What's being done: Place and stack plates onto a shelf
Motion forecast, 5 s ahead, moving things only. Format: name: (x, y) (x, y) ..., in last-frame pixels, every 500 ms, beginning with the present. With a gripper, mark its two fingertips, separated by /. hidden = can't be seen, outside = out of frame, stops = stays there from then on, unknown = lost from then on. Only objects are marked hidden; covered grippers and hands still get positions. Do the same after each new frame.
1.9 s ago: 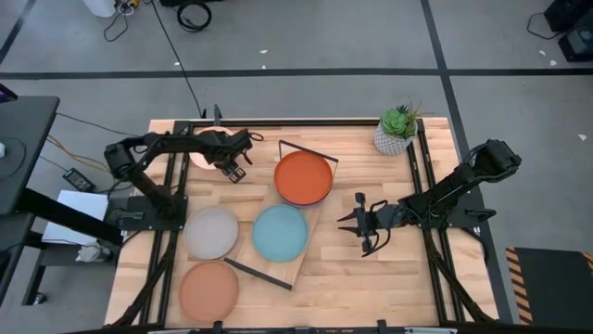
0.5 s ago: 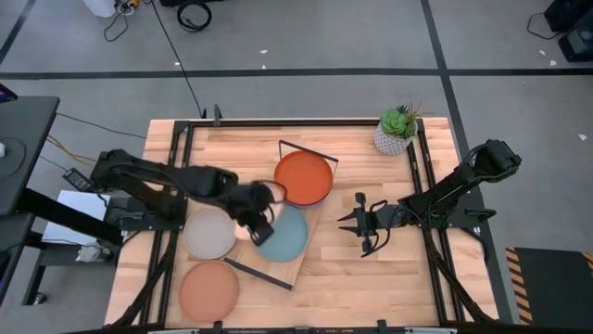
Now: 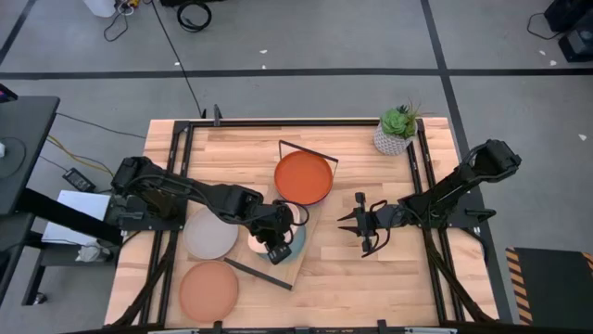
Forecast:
gray plate: (210, 233) (210, 233) (210, 233) (210, 233) (210, 233) (223, 226) (239, 217) (254, 209) (269, 221) (276, 231) (276, 234)
robot's left gripper: (283, 246)/(283, 246) (282, 249)/(285, 255) (248, 230)/(251, 237) (230, 217)/(230, 218) (219, 204)/(222, 212) (222, 205)/(224, 212) (215, 201)/(215, 202) (235, 179)/(235, 180) (254, 196)/(255, 197) (259, 202)/(261, 204) (279, 223)/(282, 231)

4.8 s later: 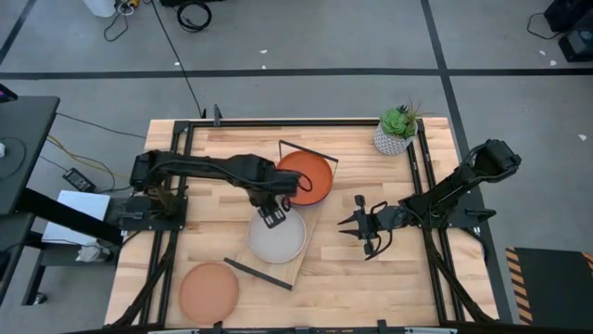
salmon plate: (208, 292) (208, 292) (208, 292) (208, 292) (208, 292) (208, 292) (211, 292) (214, 292) (221, 293) (231, 310) (269, 261)
robot's left gripper: (264, 204)/(268, 211) (269, 264)/(271, 274) (219, 284)/(224, 290) (207, 278)/(208, 278) (204, 274)/(205, 274) (200, 263)/(207, 267) (196, 261)/(203, 266) (199, 268)/(201, 270) (200, 276)/(200, 276) (213, 293)/(213, 294) (253, 244)/(253, 245)

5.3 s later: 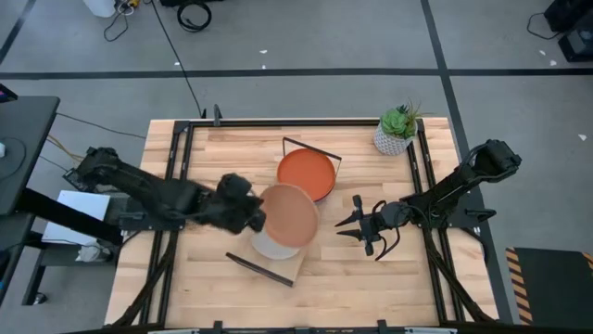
salmon plate: (287, 215) (286, 231) (281, 231) stops
robot's left gripper: (263, 200)/(263, 201) (265, 218)/(266, 219) (266, 216)/(270, 219) (289, 231)/(291, 235) (296, 237)/(298, 241) (297, 234)/(298, 239) (286, 230)/(286, 230) (264, 215)/(264, 215) (250, 209)/(250, 210) (239, 199)/(239, 200) (235, 200)/(235, 200)
robot's right gripper: (336, 233)/(335, 227) (336, 233)/(335, 227) (336, 233)/(335, 227) (337, 233)/(335, 227) (337, 233)/(335, 227) (337, 234)/(335, 228) (350, 230)/(349, 227) (349, 216)/(349, 215) (357, 199)/(357, 199) (366, 195)/(366, 194) (377, 176)/(377, 176)

